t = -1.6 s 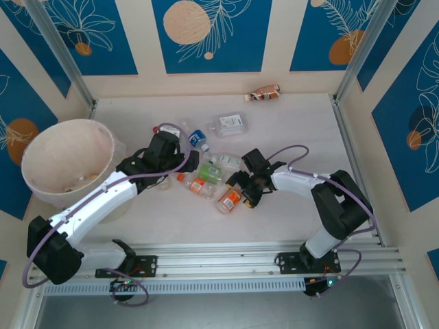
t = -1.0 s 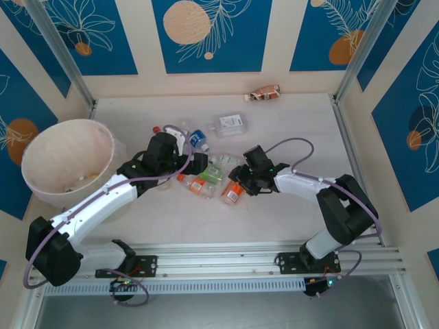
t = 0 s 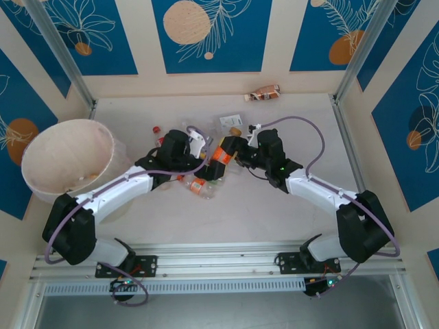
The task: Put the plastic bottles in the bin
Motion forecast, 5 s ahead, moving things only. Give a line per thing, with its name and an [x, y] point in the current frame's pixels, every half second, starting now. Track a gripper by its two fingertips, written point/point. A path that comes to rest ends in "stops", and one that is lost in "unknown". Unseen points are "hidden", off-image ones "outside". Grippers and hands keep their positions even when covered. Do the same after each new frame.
orange-label bottle with gold cap: [224, 152] [220, 151] [216, 151] [207, 145] [175, 120] [138, 103] [79, 116] [43, 124] hidden hidden [102, 169]
robot's left gripper: [209, 159]/[225, 168] [214, 158]/[225, 164] [214, 159]/[224, 163] [209, 156]/[219, 160] [189, 131]/[201, 136] [138, 105]/[156, 107] [56, 117]/[76, 108] [64, 155]/[78, 143] [75, 176]/[85, 161] [66, 177]/[82, 151] [82, 146]/[104, 123]
robot's right gripper: [220, 143]/[227, 149] [212, 144]/[218, 149] [216, 140]/[228, 148] [238, 126]/[254, 136] [251, 124]/[268, 135] [249, 126]/[266, 138] [247, 125]/[263, 136] [242, 120]/[259, 131] [239, 124]/[257, 135] [240, 125]/[257, 135] [251, 125]/[268, 137]

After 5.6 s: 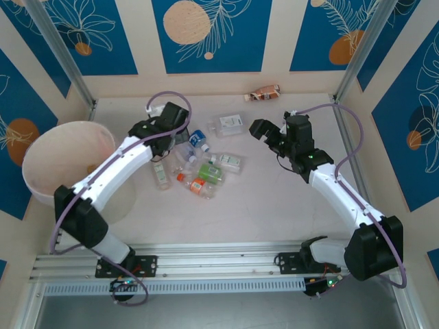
slim clear bottle with pale label: [160, 169] [160, 169] [160, 169] [166, 158] [173, 146] [163, 131] [143, 113] [86, 123] [71, 139] hidden hidden
robot's left gripper: [152, 138]/[178, 131] [147, 169]/[170, 166] [150, 182]/[168, 177] [156, 178]/[169, 176] [165, 160]/[178, 158] [177, 137]/[189, 138] [141, 122]/[156, 124] [87, 138]/[105, 131] [71, 156]/[87, 147] [60, 164]/[84, 148] [72, 159]/[101, 143]
robot's right gripper: [254, 126]/[271, 138] [255, 128]/[272, 140] [255, 128]/[273, 141] [256, 128]/[273, 141] [254, 130]/[271, 143] [248, 126]/[264, 136] [245, 128]/[262, 136] stops

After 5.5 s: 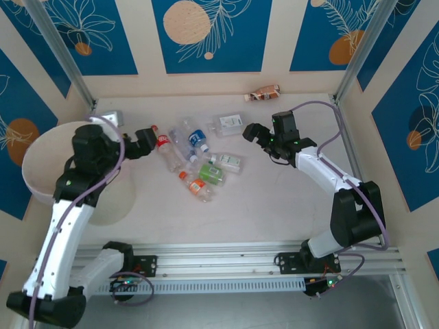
clear white-label bottle with green neck band: [224, 161] [224, 161] [223, 161] [222, 162] [222, 152] [225, 151] [240, 153] [244, 143] [230, 144] [217, 146] [213, 145]
robot's left gripper: [129, 136]/[153, 132] [165, 140]/[188, 140] [162, 139]/[187, 139] [161, 140]/[186, 139] [160, 141]/[185, 140] [160, 142]/[185, 141] [163, 143]/[188, 143] [184, 142]/[204, 145] [204, 146]/[219, 151] [212, 142]/[226, 146] [217, 143]/[225, 145]
robot's right gripper: [247, 133]/[266, 145] [229, 148]/[248, 152] [228, 152]/[249, 158] [214, 156]/[230, 171] [222, 136]/[237, 152] [221, 140]/[237, 148] [235, 140]/[248, 147] [243, 127]/[255, 134] [224, 126]/[234, 130] [208, 126]/[216, 129] [208, 125]/[218, 130]

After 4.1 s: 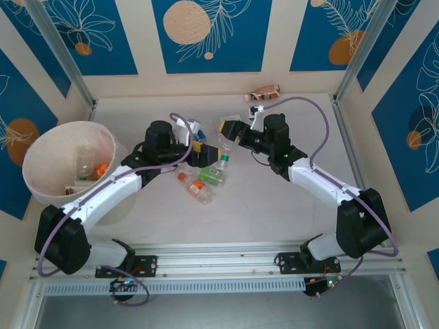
clear white-label bottle with green neck band: [227, 144] [215, 146] [212, 144] [204, 141] [182, 127] [126, 113] [92, 120] [75, 133] hidden hidden hidden
robot's left gripper: [207, 147]/[221, 152] [214, 142]/[226, 146] [217, 143]/[225, 145] [205, 137]/[215, 141] [181, 122]/[194, 127] [126, 110]/[145, 113] [84, 124]/[103, 120] [67, 139]/[85, 131] [74, 148]/[90, 139] [76, 149]/[101, 134] [87, 132]/[115, 119]
robot's right gripper: [221, 126]/[230, 130] [207, 126]/[215, 130] [212, 123]/[223, 129] [254, 115]/[270, 125] [262, 120]/[277, 134] [259, 123]/[274, 137] [255, 123]/[270, 137] [253, 123]/[268, 137] stops

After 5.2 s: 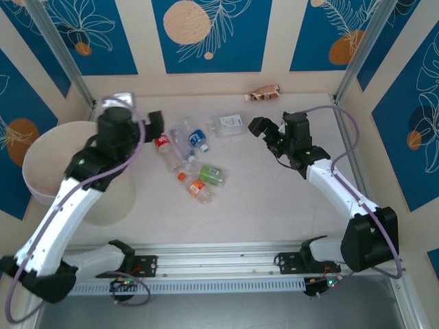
red-label cola bottle: [165, 149] [165, 149] [165, 149] [166, 148] [169, 147] [172, 145] [171, 127] [153, 100] [90, 94] [39, 124] [21, 147]
robot's left gripper: [123, 118]/[154, 114] [171, 137]/[199, 137] [157, 157]/[180, 149] [159, 167]/[179, 160] [167, 169]/[184, 163] [172, 167]/[184, 163] [173, 152]/[185, 148] [162, 129]/[175, 132] [102, 123]/[121, 119] [57, 157]/[73, 145] [46, 175]/[60, 162]
robot's right gripper: [252, 125]/[267, 139] [254, 126]/[269, 140] [253, 127]/[268, 142] [253, 129]/[268, 143] [253, 129]/[268, 144] [251, 131]/[266, 145] [249, 126]/[264, 138] [247, 128]/[262, 140] [246, 128]/[262, 141] [245, 125]/[260, 138] [243, 124]/[258, 137]

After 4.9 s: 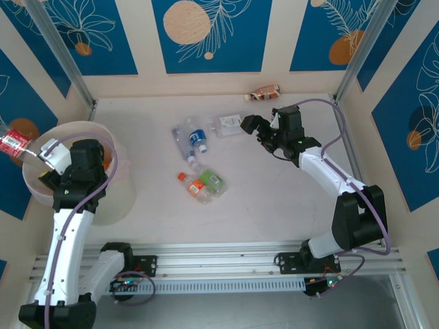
red-label cola bottle: [19, 145] [29, 154] hidden [108, 165] hidden hidden hidden hidden hidden [108, 165] [108, 165]
green-label bottle: [210, 180] [210, 180] [210, 180] [210, 180] [210, 180] [210, 180] [211, 175] [213, 162] [215, 150] [209, 143] [203, 144]
small orange-label bottle with orange cap: [196, 188] [196, 188] [196, 188] [196, 188] [196, 188] [196, 188] [192, 188] [189, 188] [186, 188] stops
robot's left gripper: [45, 173]/[60, 160] [41, 177]/[67, 156] [55, 161]/[85, 144] [83, 148]/[110, 134] [112, 130]/[134, 122] [161, 131]/[181, 131] [159, 130]/[180, 129] [165, 133]/[185, 131] [173, 136]/[192, 133] [194, 143]/[211, 138] [201, 148]/[217, 144]
robot's right gripper: [243, 125]/[258, 137] [243, 124]/[258, 137] [241, 123]/[256, 136] [242, 125]/[258, 138] [229, 141]/[248, 146] [210, 178]/[229, 170] [211, 184]/[227, 176] [216, 181]/[227, 175] [220, 160]/[231, 157] [210, 154]/[220, 152] [204, 157]/[213, 155]

